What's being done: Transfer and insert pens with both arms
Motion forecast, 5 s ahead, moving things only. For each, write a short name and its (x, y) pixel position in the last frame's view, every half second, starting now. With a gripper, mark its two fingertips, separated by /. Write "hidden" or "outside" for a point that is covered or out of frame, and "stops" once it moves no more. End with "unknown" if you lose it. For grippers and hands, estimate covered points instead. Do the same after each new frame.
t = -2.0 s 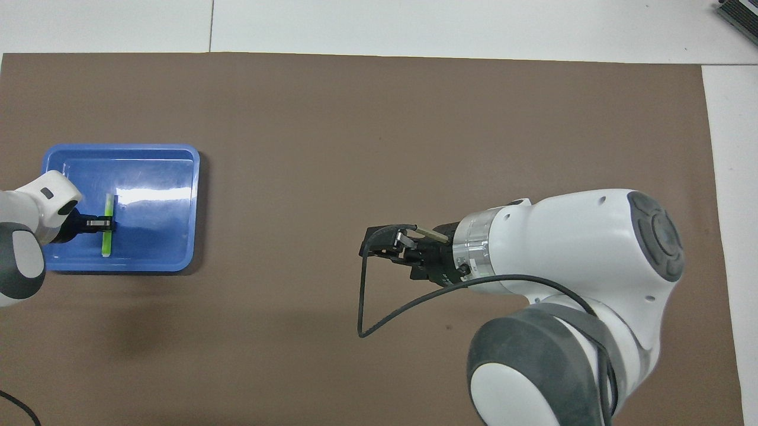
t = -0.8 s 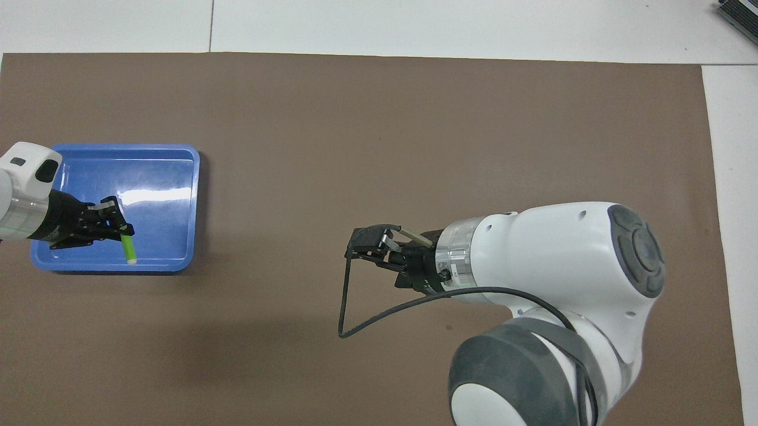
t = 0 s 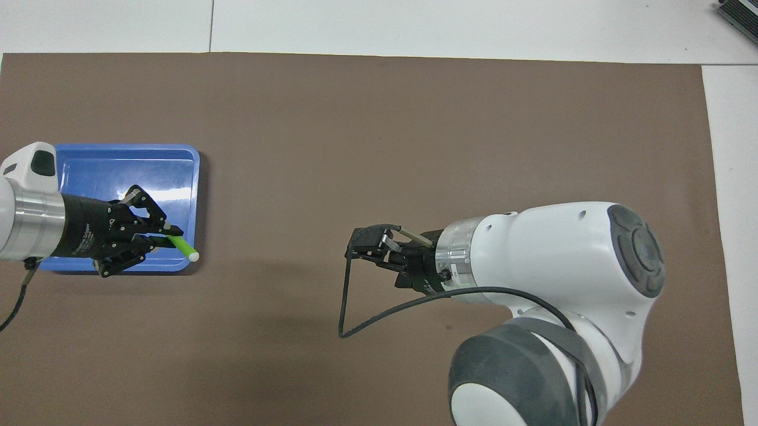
green pen: (173, 238) (194, 255) (230, 266) (238, 271) (242, 274) (243, 275) (243, 275) (243, 277) (248, 278) (274, 279) (360, 277)
robot's left gripper: (177, 231)/(172, 239) (198, 248)/(196, 258) (233, 258)/(232, 269) (245, 263)/(245, 274) (251, 263)/(251, 274) (252, 265)/(252, 276) (251, 266)/(252, 277) (252, 268)/(253, 279) (254, 269)/(254, 280) (251, 257)/(251, 302) (247, 254)/(240, 316)
robot's right gripper: (397, 279)/(351, 252) (397, 279)/(351, 252) (359, 290)/(311, 264) (330, 296)/(282, 266) (290, 304)/(244, 273) (290, 297)/(252, 269) (281, 291)/(257, 273) (275, 286)/(259, 274) (269, 282)/(261, 276) (279, 284)/(270, 279) (370, 273)/(360, 273)

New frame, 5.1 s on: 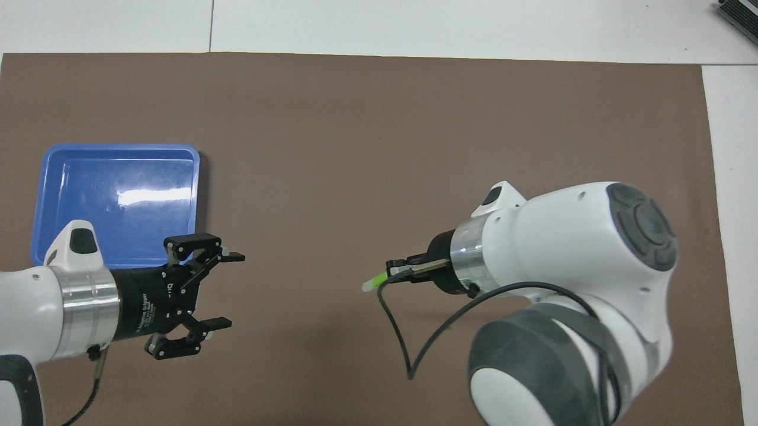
green pen: (390, 276) (512, 264) (582, 221) (610, 209) (614, 226) (609, 240) (591, 243) stops
robot's left gripper: (237, 257)/(226, 317) (182, 268)/(155, 319) (160, 259)/(122, 303) (147, 244)/(104, 287) (114, 245)/(54, 269) (87, 235)/(19, 243) (78, 199)/(10, 206) (51, 195)/outside (60, 189)/outside (52, 188)/outside (61, 189)/outside
robot's right gripper: (405, 272)/(396, 274) (520, 260)/(512, 267) (594, 202)/(591, 212) (622, 202)/(619, 212) (626, 223)/(623, 233) (625, 237)/(620, 245) (625, 225)/(607, 254) (631, 220)/(589, 263) (649, 200)/(600, 241) (615, 204)/(562, 240) (616, 195)/(562, 227)

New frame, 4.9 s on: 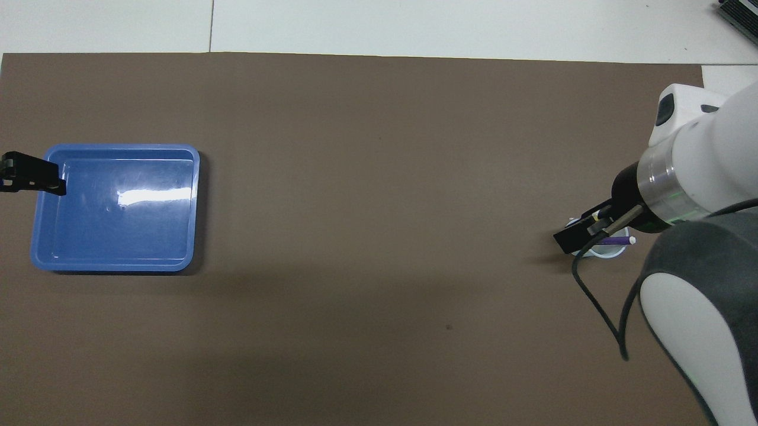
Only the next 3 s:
robot's left gripper: (58, 187)/outside (61, 190)/outside (62, 195)/outside (65, 195)/(0, 205) (66, 195)/(1, 206) (70, 198)/(6, 208) (71, 198)/(7, 208)
robot's right gripper: (618, 203)/(565, 236) (620, 190)/(565, 221) (622, 190)/(568, 221) (623, 190)/(569, 221) (621, 190)/(567, 222) (625, 197)/(567, 221) (696, 194)/(633, 206)

